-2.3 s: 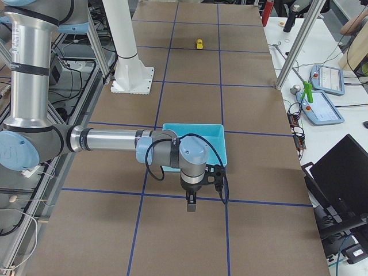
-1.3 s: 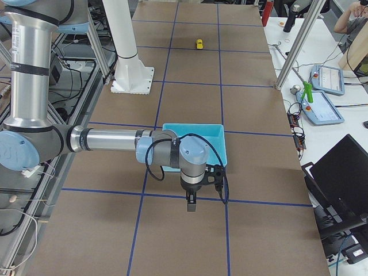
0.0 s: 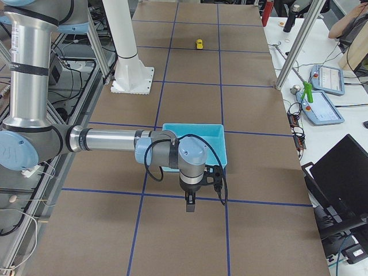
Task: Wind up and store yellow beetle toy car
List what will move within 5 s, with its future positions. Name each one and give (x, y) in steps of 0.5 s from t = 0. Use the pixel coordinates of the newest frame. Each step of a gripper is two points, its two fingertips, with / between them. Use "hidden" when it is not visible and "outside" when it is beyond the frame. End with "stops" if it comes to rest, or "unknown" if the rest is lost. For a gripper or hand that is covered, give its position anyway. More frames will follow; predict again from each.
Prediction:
robot's left gripper: (206, 12)/(205, 15) (211, 19)/(207, 24) (209, 29)/(203, 33) (206, 37)/(196, 38) (205, 41)/(195, 41) (208, 44)/(198, 44) (209, 46)/(198, 45) (209, 48)/(199, 48) (208, 51)/(198, 50) (207, 52)/(197, 52) (205, 53)/(196, 53)

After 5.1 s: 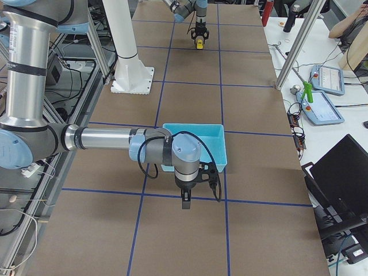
yellow beetle toy car: (200, 44) (197, 47) (195, 50) (193, 53) (191, 53) (190, 53) (189, 53) (189, 51) (189, 50) stops
robot's left gripper: (205, 53)/(196, 53) (203, 54)/(198, 54) (203, 55)/(197, 55) (197, 63)/(192, 62) (194, 65)/(189, 64) (193, 63)/(188, 62) (194, 62)/(188, 61) (193, 61)/(188, 59) (192, 59)/(187, 58) stops

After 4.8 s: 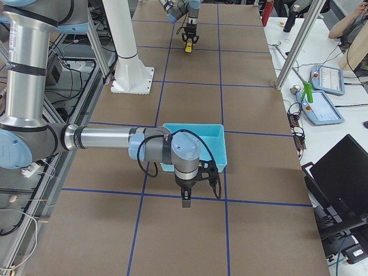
yellow beetle toy car: (189, 47) (189, 46) (189, 45) (189, 43) (188, 42) (188, 41) (188, 40) (188, 39) (188, 38) stops
robot's left gripper: (193, 57)/(187, 56) (193, 56)/(187, 55) (193, 54)/(188, 53) (192, 54)/(187, 53) (192, 54)/(187, 53) (192, 52)/(187, 51) (192, 50)/(187, 49) (192, 50)/(187, 48) stops

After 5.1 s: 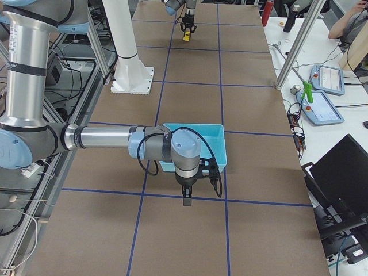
yellow beetle toy car: (187, 36) (187, 35) (186, 33) (186, 32) (187, 32) (187, 31) (185, 35) (180, 45) (169, 66) (158, 88) (151, 102)
robot's left gripper: (191, 47)/(186, 46) (191, 46)/(186, 45) (191, 45)/(186, 43) (191, 44)/(186, 43) (191, 43)/(187, 42) (191, 43)/(187, 42) (192, 42)/(186, 41) (196, 39)/(187, 37) (197, 38)/(188, 35) stops

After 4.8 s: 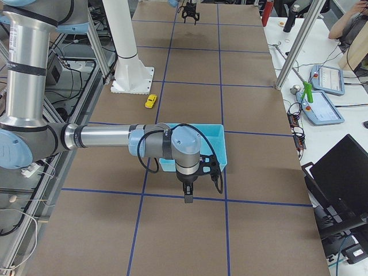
robot's left gripper: (197, 36)/(187, 34) (197, 34)/(188, 32) (200, 25)/(190, 25) (199, 16)/(194, 19) (199, 12)/(198, 16) (199, 11)/(199, 15) (198, 9)/(199, 13) stops
robot's right gripper: (187, 179)/(188, 200) (188, 178)/(189, 199) (190, 173)/(191, 194) (191, 173)/(192, 194) (191, 173)/(192, 195) (190, 174)/(191, 195) (196, 154)/(202, 171) (204, 116)/(214, 131) (193, 89)/(207, 99) (179, 79)/(193, 87) (167, 82)/(182, 87)

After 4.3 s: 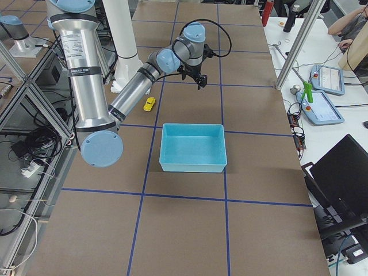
yellow beetle toy car: (149, 104) (149, 104) (149, 104) (149, 104) (149, 104) (149, 104) (150, 104) (151, 102) (153, 101) (160, 101) (185, 109)
robot's right gripper: (185, 81)/(200, 90) (173, 80)/(189, 86) (162, 84)/(177, 89) (158, 88)/(172, 93) (153, 91)/(166, 95) (147, 96)/(159, 99) (144, 101)/(156, 104) (143, 105)/(155, 108) (145, 105)/(154, 107) (157, 100)/(164, 102) (183, 109)/(189, 113)

